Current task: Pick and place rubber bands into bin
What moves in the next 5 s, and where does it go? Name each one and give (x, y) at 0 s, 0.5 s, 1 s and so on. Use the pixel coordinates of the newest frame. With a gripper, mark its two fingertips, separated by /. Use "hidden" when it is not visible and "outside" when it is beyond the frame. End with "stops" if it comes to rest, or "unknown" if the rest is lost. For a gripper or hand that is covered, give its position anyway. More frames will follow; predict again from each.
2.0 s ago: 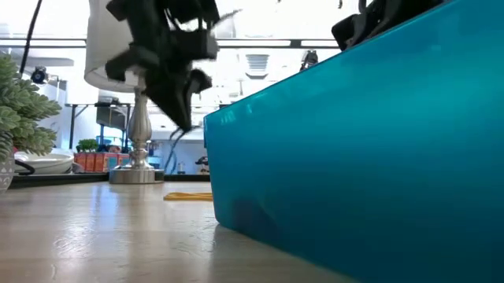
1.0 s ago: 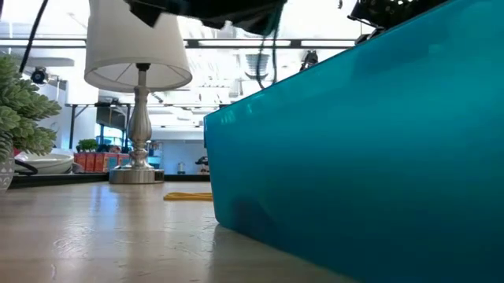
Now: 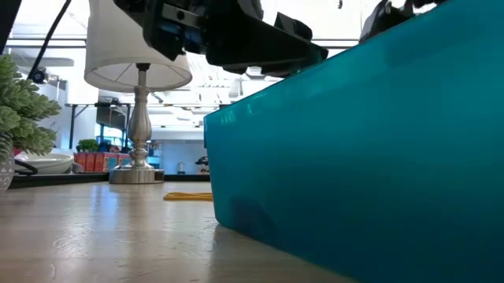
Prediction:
green rubber band: hidden hidden hidden hidden hidden (356, 28) (351, 37) (345, 49) hidden hidden hidden
left gripper: (328, 52)/(311, 33) (296, 59)/(280, 47) (264, 66)/(250, 62) (229, 83)/(224, 81) (205, 123)/(218, 114) (206, 139)/(220, 129) (214, 146)/(227, 136) (220, 153)/(232, 143) (226, 154)/(237, 144) (245, 176)/(257, 167) (253, 188)/(266, 180)
right gripper: (370, 102)/(384, 102) (357, 123)/(368, 123) (345, 144)/(352, 144) (337, 151)/(341, 151) (344, 87)/(349, 87) (350, 26)/(355, 26) (352, 24)/(363, 24) (350, 53)/(370, 52) (346, 66)/(369, 63) (356, 88)/(373, 87) (364, 94)/(379, 94)

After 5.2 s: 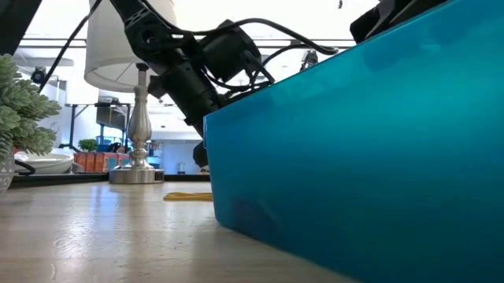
left gripper: (254, 189)/(266, 181) (255, 189)/(265, 183) (257, 189)/(264, 184) (258, 189)/(263, 186) (258, 190)/(263, 188) (258, 190)/(262, 189) (272, 159)/(276, 157) (263, 165)/(273, 159) (256, 180)/(269, 173) (256, 190)/(266, 185) (260, 191)/(263, 189)

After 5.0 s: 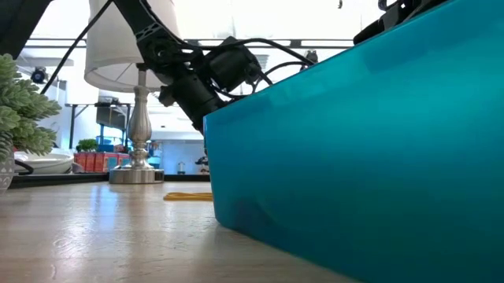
blue rubber band: hidden hidden hidden (285, 47) (317, 38) (345, 49) hidden hidden hidden hidden hidden
left gripper: (260, 191)/(263, 189) (268, 129)/(269, 127) (276, 67)/(274, 65) (284, 5)/(281, 3) (291, 0)/(287, 0) (339, 16)/(335, 13) (314, 55)/(299, 34) (249, 105)/(255, 93) (231, 124)/(243, 116) (226, 135)/(239, 128) (222, 146)/(235, 139)
right gripper: (366, 97)/(382, 97) (373, 101)/(389, 101) (380, 104)/(396, 104) (390, 106)/(406, 106) (390, 106)/(406, 106) (390, 106)/(406, 106) (383, 106)/(399, 106) (341, 112)/(355, 112) (319, 134)/(333, 134) (304, 158)/(317, 158) (290, 182)/(302, 182)

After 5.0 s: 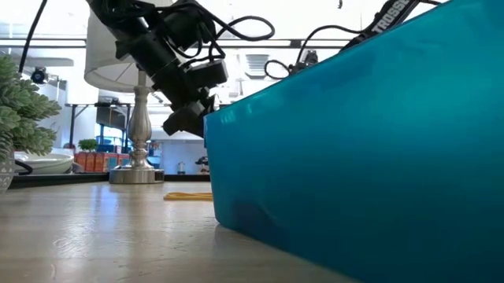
grey-blue rubber band: hidden hidden hidden hidden hidden (291, 83) (310, 62) (331, 46) (354, 32) (360, 29) (363, 33)
left gripper: (222, 146)/(235, 139) (221, 147)/(234, 140) (221, 147)/(234, 140) (221, 147)/(234, 140) (221, 147)/(234, 140) (222, 147)/(235, 140) (226, 145)/(239, 138) (232, 142)/(244, 135) stops
right gripper: (290, 182)/(302, 182) (288, 188)/(299, 188) (289, 190)/(293, 190) (289, 190)/(293, 190) (287, 138)/(291, 138) (290, 64)/(294, 65) (311, 41)/(315, 44) (331, 24)/(335, 26) (348, 6)/(353, 7) (352, 0)/(357, 0) (356, 4)/(361, 4)

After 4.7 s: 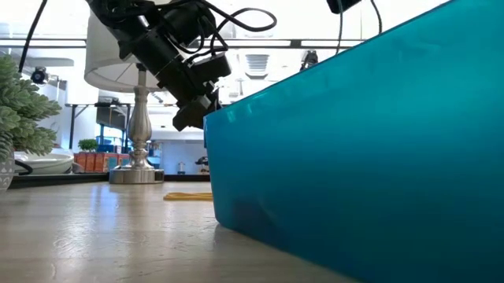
grey-blue rubber band: (359, 30) (365, 35) (369, 38) hidden hidden hidden hidden hidden hidden hidden hidden
left gripper: (233, 141)/(245, 134) (236, 140)/(247, 133) (237, 139)/(249, 132) (238, 139)/(249, 132) (236, 132)/(247, 125) (248, 140)/(258, 132) (269, 170)/(277, 164) (263, 177)/(270, 172) (257, 184)/(263, 181) (261, 185)/(266, 183) (280, 176)/(284, 174)
right gripper: (351, 0)/(356, 0) (359, 7)/(364, 7) (360, 21)/(369, 21) (352, 47)/(370, 45) (346, 66)/(369, 64) (354, 74)/(373, 73) (368, 80)/(383, 80) (371, 82)/(386, 82) (374, 85)/(389, 85) stops

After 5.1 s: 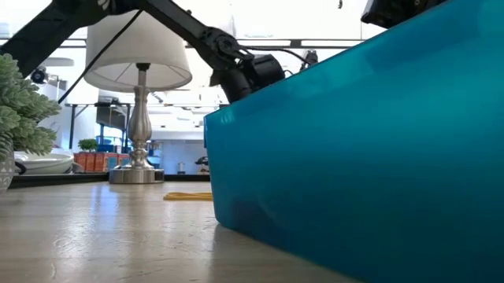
left gripper: (283, 175)/(288, 172) (331, 145)/(335, 143) (279, 135)/(283, 133) (208, 86)/(211, 83) (188, 84)/(191, 79) (172, 84)/(174, 79) stops
right gripper: (378, 83)/(392, 83) (378, 85)/(392, 85) (370, 86)/(384, 86) (323, 138)/(332, 138) (299, 164)/(307, 164) (280, 186)/(286, 186) (282, 186)/(288, 186) (282, 183)/(288, 183) (283, 178)/(290, 178) (285, 174)/(291, 174) (285, 171)/(291, 171)

